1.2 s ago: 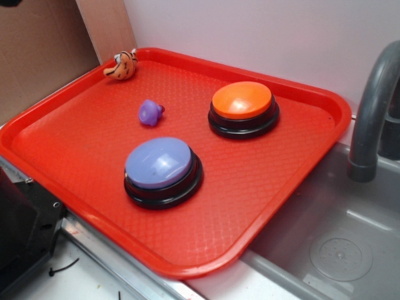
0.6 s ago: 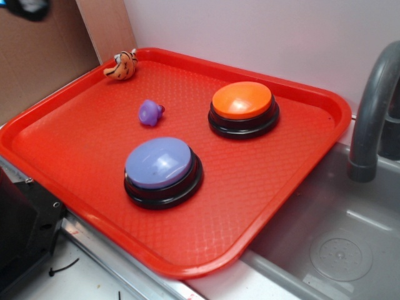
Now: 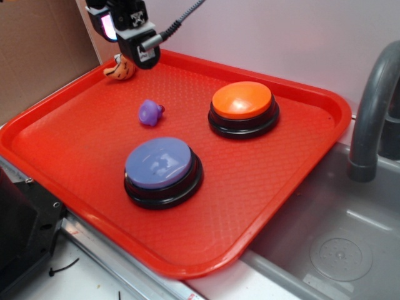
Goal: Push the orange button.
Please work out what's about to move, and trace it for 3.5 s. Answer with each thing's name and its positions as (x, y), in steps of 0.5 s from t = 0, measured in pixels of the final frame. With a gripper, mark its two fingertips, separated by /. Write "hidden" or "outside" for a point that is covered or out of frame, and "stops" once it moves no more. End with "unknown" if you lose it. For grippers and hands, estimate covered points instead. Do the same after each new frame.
robot's right gripper: (128, 42)/(153, 63) (174, 63)/(201, 84) (214, 83)/(247, 103) (238, 87)/(269, 106) (216, 69)/(242, 92) (195, 52)/(222, 75) (178, 41)/(210, 62) (163, 30)/(200, 49)

